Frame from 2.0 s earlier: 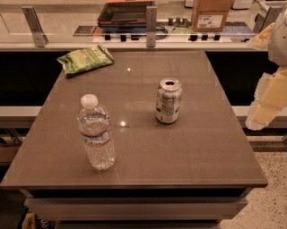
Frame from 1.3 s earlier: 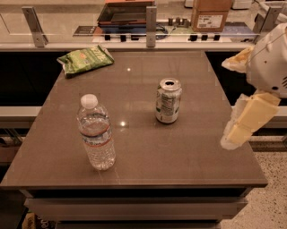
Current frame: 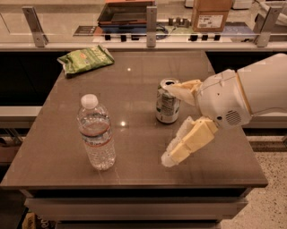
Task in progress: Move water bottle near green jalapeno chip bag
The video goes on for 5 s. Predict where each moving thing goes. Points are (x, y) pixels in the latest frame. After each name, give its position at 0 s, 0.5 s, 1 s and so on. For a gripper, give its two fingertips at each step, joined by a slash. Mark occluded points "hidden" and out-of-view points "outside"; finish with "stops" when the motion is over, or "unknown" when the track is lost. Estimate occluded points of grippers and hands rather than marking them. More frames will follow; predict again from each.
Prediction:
robot gripper: (166, 162)/(165, 88) (148, 158)/(151, 87) (133, 157)/(138, 88) (129, 159)/(137, 90) (120, 161)/(132, 91) (109, 163)/(125, 92) (97, 167)/(114, 92) (87, 161)/(102, 99) (82, 144)/(93, 110) (81, 143)/(91, 111) (79, 143)/(90, 112)

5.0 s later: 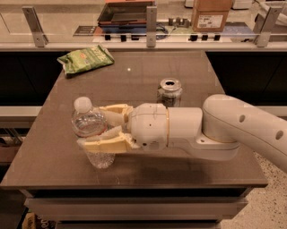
clear plastic water bottle: (93, 133) (104, 118) (124, 91) (124, 67) (124, 44) (122, 22) (115, 14) (111, 14) (109, 20) (110, 24) (109, 30)
robot gripper: (79, 143)/(90, 112) (91, 125)/(102, 98) (111, 95)/(123, 73) (112, 69)/(124, 49) (113, 43)/(125, 25) (110, 20)/(123, 4) (103, 11)/(115, 0) (98, 11)/(110, 1) (97, 17)/(109, 4) (99, 23)/(110, 10) (98, 31)/(109, 17)

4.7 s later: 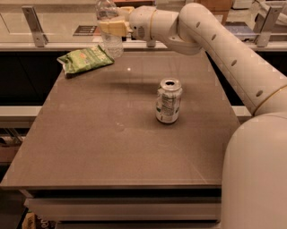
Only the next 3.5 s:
clear plastic water bottle: (110, 25) (108, 33) (106, 40) (104, 45) (103, 49) stops
robot gripper: (100, 25)/(111, 12) (98, 33)/(108, 20) (95, 40)/(105, 27) (94, 46)/(104, 33) (94, 50)/(104, 38) (93, 50)/(104, 38) (94, 50)/(104, 38) (93, 53)/(104, 40)

